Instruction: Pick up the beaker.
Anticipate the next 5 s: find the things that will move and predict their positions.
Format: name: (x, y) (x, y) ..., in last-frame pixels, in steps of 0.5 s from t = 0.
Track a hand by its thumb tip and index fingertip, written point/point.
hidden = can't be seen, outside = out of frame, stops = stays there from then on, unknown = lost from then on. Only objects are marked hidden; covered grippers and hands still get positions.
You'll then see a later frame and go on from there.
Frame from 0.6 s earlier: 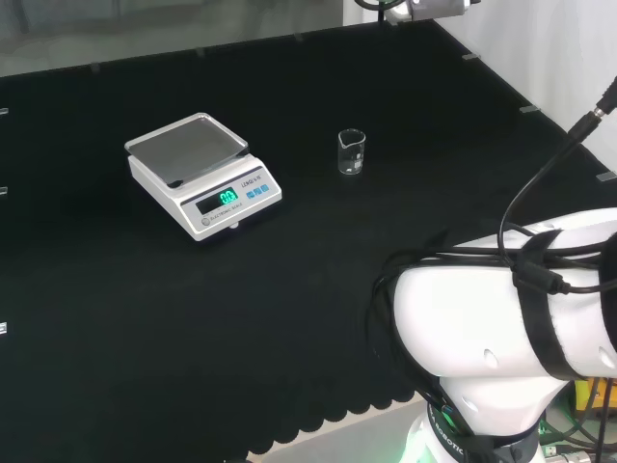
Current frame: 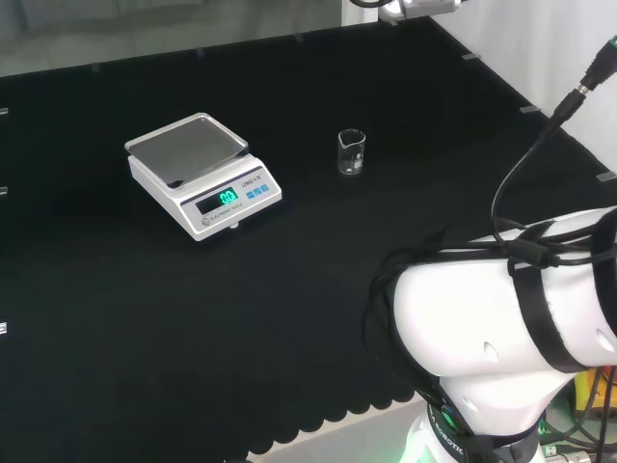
small clear glass beaker: (351, 151) (351, 151) (351, 151) (351, 151) (351, 151) (351, 151) (351, 151) (351, 151) (351, 151) (347, 152) (338, 152)
robot hand: outside outside outside (301, 49)/(367, 64) (308, 79)/(369, 89) (315, 112)/(368, 120) (314, 135)/(363, 140) (318, 147)/(362, 149) (326, 156)/(363, 154) (334, 160)/(357, 153) (329, 161)/(347, 153)

